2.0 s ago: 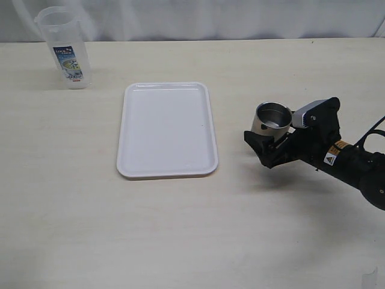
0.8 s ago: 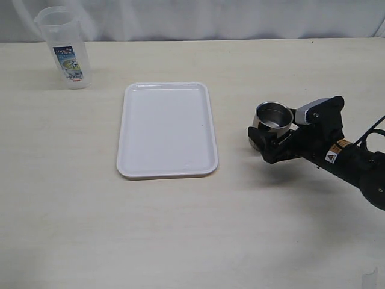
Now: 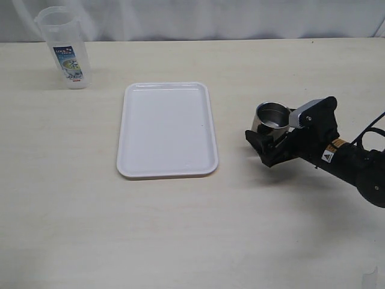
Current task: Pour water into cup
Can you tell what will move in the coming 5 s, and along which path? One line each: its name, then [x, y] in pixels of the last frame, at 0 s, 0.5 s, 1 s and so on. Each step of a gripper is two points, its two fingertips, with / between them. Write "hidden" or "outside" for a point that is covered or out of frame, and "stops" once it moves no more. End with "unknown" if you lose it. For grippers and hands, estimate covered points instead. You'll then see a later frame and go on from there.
stainless steel cup: [270, 127] [271, 126] [273, 126] [271, 123] [270, 119] [267, 116] [264, 108] [215, 99] [180, 95] [170, 101] [163, 102]
robot's right gripper: [246, 134]/[280, 113] [252, 130]/[278, 115] [252, 130]/[278, 114] [252, 130]/[278, 113] [250, 128]/[275, 114] [247, 122]/[273, 107] [244, 115]/[269, 98] [197, 106]/[220, 86] [164, 103]/[187, 80] [153, 111]/[175, 88] [146, 107]/[167, 85]

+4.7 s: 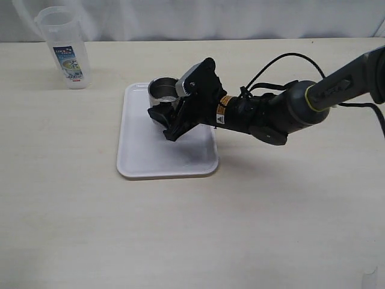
robot's right gripper: [149, 110]/[170, 88] [146, 109]/[166, 88] [148, 112]/[169, 91] [148, 112]/[169, 91] [146, 110]/[168, 87] [145, 115]/[173, 86] [141, 101]/[172, 71] [136, 81]/[169, 50] [141, 49]/[180, 21] [161, 39]/[196, 21] [185, 34]/[187, 34]

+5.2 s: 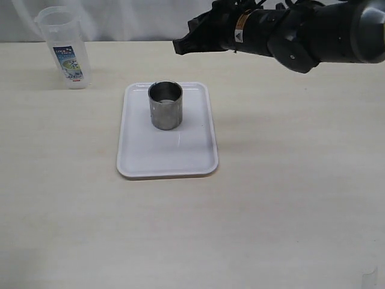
robot's right gripper: [191, 24]/[193, 23] outside outside outside outside outside outside outside outside outside outside

